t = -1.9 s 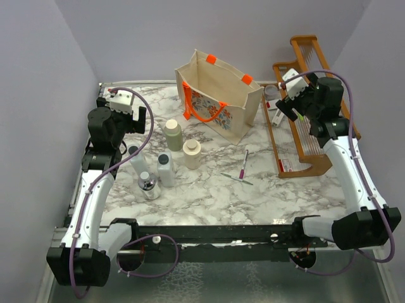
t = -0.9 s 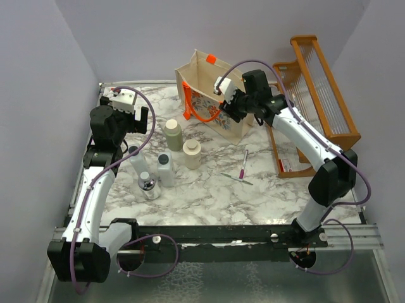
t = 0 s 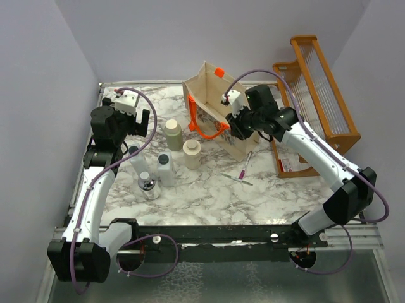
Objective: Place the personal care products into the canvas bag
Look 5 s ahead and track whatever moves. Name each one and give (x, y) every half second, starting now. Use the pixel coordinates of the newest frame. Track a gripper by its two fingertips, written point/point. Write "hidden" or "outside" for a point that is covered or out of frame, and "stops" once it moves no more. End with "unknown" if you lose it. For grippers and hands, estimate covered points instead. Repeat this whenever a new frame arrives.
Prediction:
white bottle with dark cap: (166, 169) (166, 169) (166, 169) (166, 169) (166, 169) (166, 169) (166, 169) (168, 170) (168, 162) (170, 137) (202, 94)
left gripper: (147, 110)/(106, 98) (149, 114)/(109, 100) (148, 116)/(109, 104) (134, 108)/(97, 103) (126, 104)/(90, 102) (125, 104)/(89, 102) (125, 104)/(89, 102) (126, 104)/(89, 102) (127, 103)/(89, 101) (128, 101)/(90, 98) (138, 101)/(102, 94)
right gripper: (230, 128)/(235, 134) (226, 134)/(236, 143) (213, 133)/(228, 142) (188, 154)/(207, 158) (172, 169)/(191, 169) (162, 167)/(181, 172) (159, 166)/(177, 172) (160, 166)/(176, 172) (161, 159)/(176, 164) (166, 133)/(181, 141) (198, 92)/(211, 101)

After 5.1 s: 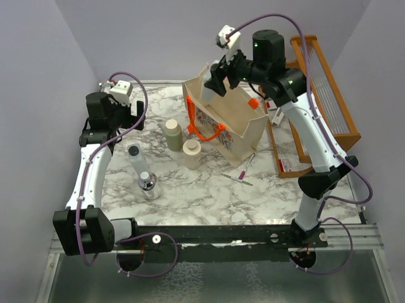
white bottle with dark cap: (210, 85) (213, 86) (210, 91) (206, 100) (204, 102) (205, 106) stops
left gripper: (140, 102)/(105, 93) (173, 96)/(147, 88) (188, 106)/(174, 94) (192, 108)/(186, 97) stops
right gripper: (206, 82)/(219, 92) (208, 81)/(220, 91) (203, 86)/(214, 95) (199, 94)/(210, 102) (196, 95)/(208, 104) (197, 102)/(208, 110) (198, 102)/(208, 110) (198, 101)/(208, 110) (197, 99)/(209, 110) (197, 95)/(210, 108) (202, 88)/(215, 99)

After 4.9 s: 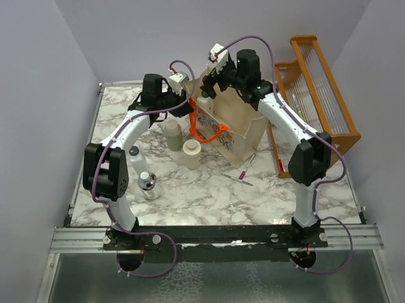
cream bottle: (192, 154) (192, 154) (192, 154) (192, 154) (192, 154) (192, 154) (192, 154) (191, 152) (190, 143) (192, 136) (195, 120)
left gripper: (192, 107)/(187, 98) (196, 111)/(186, 95) (191, 105)/(182, 87) (162, 88)/(137, 77) (144, 77)/(110, 72) (146, 80)/(111, 74) (146, 82)/(112, 76) stops
right gripper: (201, 86)/(213, 98) (214, 95)/(230, 107) (200, 127)/(222, 134) (194, 140)/(214, 145) (190, 148)/(208, 151) (190, 147)/(204, 150) (190, 147)/(202, 150) (190, 145)/(202, 148) (188, 136)/(201, 139) (190, 129)/(203, 134) (192, 113)/(206, 119)

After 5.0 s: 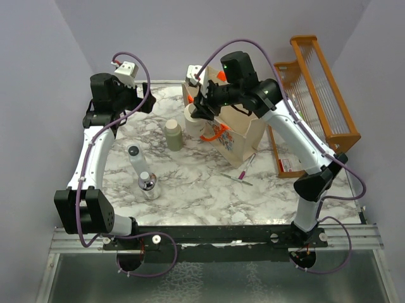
cream bottle: (195, 120) (203, 100) (227, 87) (222, 93) (218, 102) (217, 109) (217, 113) (216, 114) stops
left gripper: (146, 83)/(112, 78) (146, 83)/(113, 78) (166, 101)/(150, 87) (190, 111)/(182, 94) (195, 111)/(187, 96) (192, 107)/(188, 99) stops
right gripper: (192, 113)/(206, 119) (199, 93)/(215, 101) (221, 79)/(236, 88) (217, 84)/(231, 92) (213, 91)/(225, 98) (211, 98)/(223, 105) (212, 103)/(223, 109) (210, 106)/(221, 111) (208, 107)/(220, 113) stops

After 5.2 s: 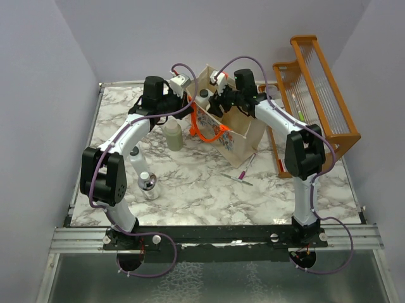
green bottle: (173, 135) (173, 135) (173, 135) (173, 135) (173, 135) (173, 135) (173, 135) (173, 135) (175, 137) (181, 136) (186, 126)
left gripper: (192, 107)/(188, 99) (192, 107)/(188, 99) (166, 94)/(148, 89) (139, 82)/(108, 79) (123, 77)/(85, 76) (122, 80)/(83, 78) (123, 82)/(85, 80) (124, 84)/(86, 81) (126, 87)/(88, 83) (129, 90)/(92, 86) (146, 104)/(122, 95)
right gripper: (207, 109)/(221, 117) (208, 104)/(221, 113) (196, 112)/(213, 120) (185, 120)/(204, 127) (170, 126)/(188, 134) (165, 127)/(182, 137) (165, 128)/(180, 138) (166, 128)/(179, 136) (167, 130)/(181, 137) (176, 130)/(190, 136) (184, 122)/(199, 129)

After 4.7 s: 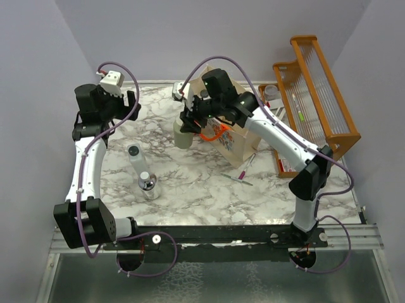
green bottle: (184, 131) (188, 123) (202, 104) (227, 91) (233, 99) (233, 112) (232, 115) (231, 117) (229, 119) (227, 122) (227, 124)
left gripper: (131, 92)/(94, 88) (157, 113)/(141, 100) (174, 120)/(163, 105) (187, 123)/(178, 107) (195, 122)/(187, 107) (202, 120)/(194, 107) (215, 126)/(210, 115) (222, 132)/(220, 126) stops
right gripper: (180, 127)/(194, 133) (187, 118)/(202, 126) (200, 101)/(216, 109) (224, 87)/(239, 96) (229, 94)/(243, 102) (228, 106)/(242, 113) (228, 109)/(241, 115) (227, 112)/(241, 118) (225, 114)/(238, 121) (223, 118)/(236, 124) (221, 120)/(234, 127)

